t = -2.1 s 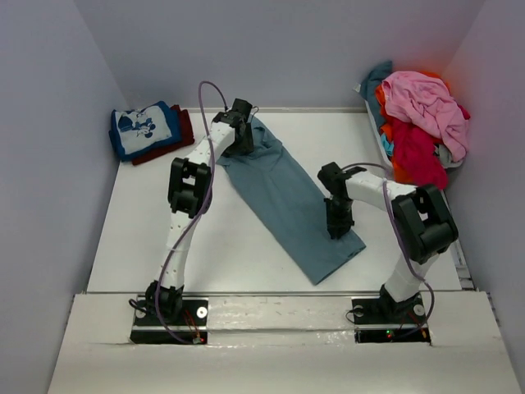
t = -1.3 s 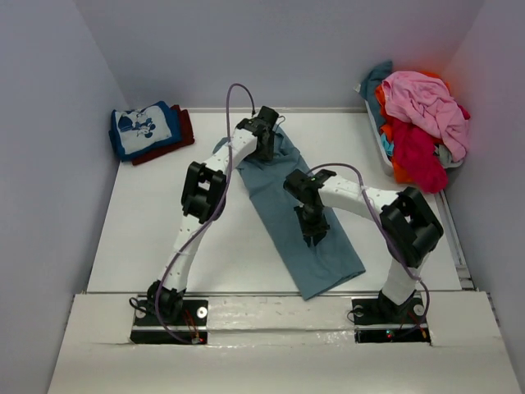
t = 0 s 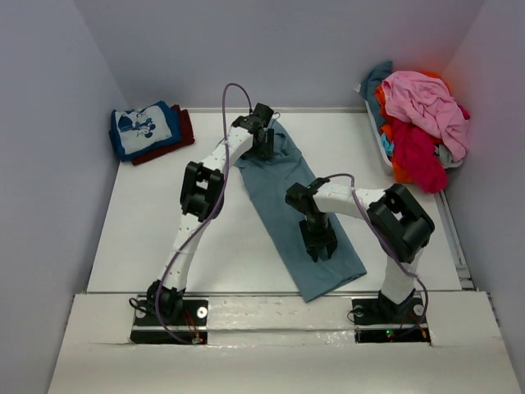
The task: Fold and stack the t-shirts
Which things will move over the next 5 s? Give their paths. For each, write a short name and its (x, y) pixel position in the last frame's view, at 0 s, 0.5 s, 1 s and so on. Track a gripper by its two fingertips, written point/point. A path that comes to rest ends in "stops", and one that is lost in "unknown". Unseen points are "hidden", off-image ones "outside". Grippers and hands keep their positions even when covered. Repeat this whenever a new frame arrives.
teal t-shirt: (298, 210) (298, 210) (298, 210) (299, 210) (299, 210) (299, 210) (299, 210) (299, 210) (299, 210) (313, 200) (317, 199)
robot's left gripper: (243, 158)/(264, 159) (246, 158)/(266, 160) (248, 157)/(270, 160) (250, 156)/(272, 159) (246, 153)/(271, 156) (254, 188)/(278, 192) (257, 195)/(281, 198) (220, 167)/(244, 162) (222, 163)/(246, 158) (224, 165)/(248, 161) (244, 173)/(267, 173)
robot's right gripper: (315, 260)/(328, 258) (290, 257)/(302, 251) (306, 225)/(321, 222) (309, 204)/(325, 202) (310, 213)/(324, 212) (313, 192)/(326, 192) (305, 174)/(315, 175) (288, 162)/(297, 163) (281, 173)/(289, 174) (303, 162)/(312, 165) (310, 163)/(319, 166)

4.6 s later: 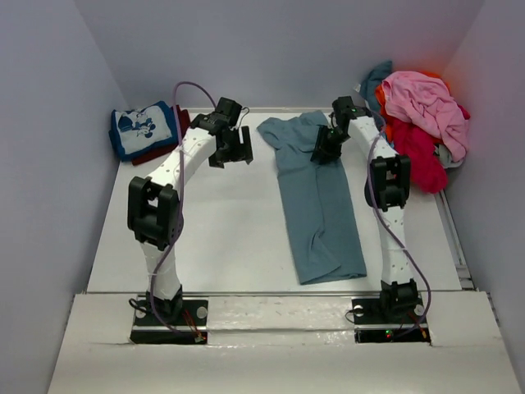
teal t-shirt: (317, 198) (317, 200) (317, 200) (317, 200) (317, 200) (317, 200) (317, 200) (316, 200) (302, 194) (289, 188) (285, 187)
robot's left gripper: (225, 166)/(249, 163) (249, 173)/(272, 174) (258, 156)/(280, 156) (272, 174)/(294, 178) (269, 207)/(291, 214) (279, 194)/(298, 203) (288, 211)/(303, 219) (284, 213)/(300, 222) (274, 207)/(291, 214) (253, 193)/(270, 197) (249, 182)/(268, 187)
robot's right gripper: (312, 160)/(320, 164) (305, 164)/(315, 167) (314, 156)/(327, 159) (326, 201)/(338, 203) (330, 215)/(341, 217) (329, 215)/(339, 216) (329, 214)/(338, 216) (327, 217)/(336, 219) (320, 208)/(329, 210) (306, 182)/(314, 183) (305, 186)/(313, 187)

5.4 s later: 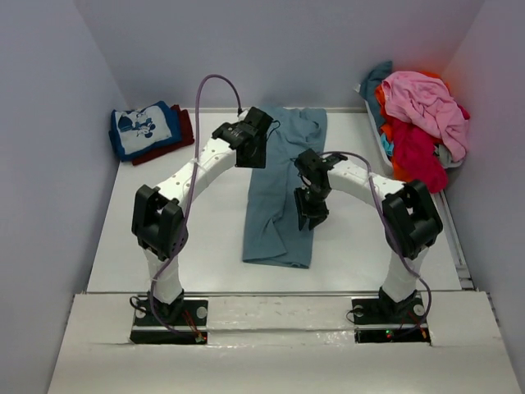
robot's left gripper: (233, 164)/(255, 166) (226, 171)/(248, 172) (222, 172)/(244, 173) (220, 176)/(242, 177) (219, 176)/(242, 177) (220, 179)/(242, 180) stops
robot's right gripper: (299, 229)/(308, 229) (277, 241)/(286, 240) (275, 246)/(284, 245) (280, 255)/(283, 255) (281, 258)/(281, 258) (280, 258)/(287, 257) (276, 257)/(287, 254) (274, 253)/(285, 251) (281, 254)/(281, 254) (286, 252)/(286, 251) (285, 251)/(288, 250)

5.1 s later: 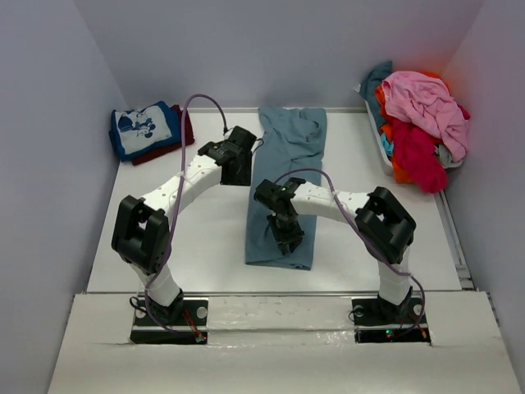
robot's left gripper: (219, 182)/(241, 183) (219, 182)/(241, 183) (219, 183)/(241, 185) (219, 185)/(241, 187) (217, 205)/(239, 207) (228, 229)/(250, 233) (234, 238)/(255, 242) (237, 246)/(259, 250) (237, 248)/(259, 252) (237, 248)/(259, 253) (241, 250)/(259, 255)
robot's right gripper: (283, 253)/(290, 251) (286, 253)/(286, 253) (286, 254)/(286, 254) (283, 261)/(287, 260) (284, 266)/(300, 261) (299, 265)/(315, 263) (305, 269)/(321, 268) (296, 258)/(312, 258) (297, 254)/(313, 254) (303, 263)/(319, 262) (301, 263)/(316, 264)

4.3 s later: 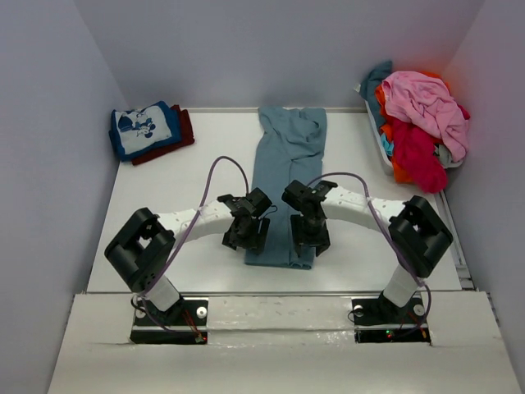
teal t-shirt: (285, 187) (286, 187) (286, 187) (286, 187) (286, 187) (285, 191) (285, 195) (285, 182) (284, 180) (284, 175) (284, 174)
robot's left gripper: (237, 248)/(258, 252) (238, 248)/(259, 253) (248, 252)/(262, 256) (255, 257)/(262, 260) (258, 258)/(258, 258) (257, 262)/(257, 262) (257, 261)/(257, 261) (254, 213)/(254, 213) (262, 198)/(262, 198) (263, 179)/(263, 179) (261, 179)/(261, 179)
robot's right gripper: (299, 255)/(315, 255) (301, 263)/(317, 263) (301, 263)/(315, 263) (301, 263)/(310, 263) (304, 260)/(305, 260) (306, 258)/(308, 258) (308, 258)/(309, 258) (306, 225)/(307, 225) (310, 207)/(311, 207) (308, 190)/(309, 190) (305, 192)/(307, 192)

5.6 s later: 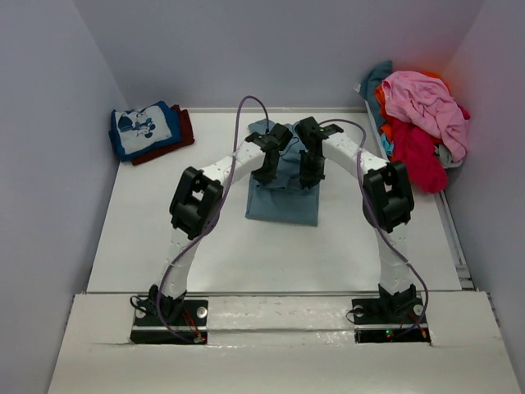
robot's left gripper: (261, 180)/(263, 181) (251, 170)/(272, 174) (245, 173)/(266, 177) (246, 185)/(268, 189) (251, 190)/(272, 195) (250, 176)/(271, 181) (248, 172)/(269, 176) (247, 170)/(267, 174) (244, 171)/(265, 174) (244, 163)/(266, 166) (237, 194)/(258, 198)
robot's right gripper: (305, 187)/(308, 187) (299, 177)/(311, 179) (308, 179)/(321, 181) (311, 197)/(323, 199) (306, 202)/(317, 204) (301, 188)/(312, 190) (300, 182)/(312, 183) (312, 161)/(323, 164) (317, 177)/(328, 179) (315, 172)/(326, 175) (308, 198)/(320, 200)

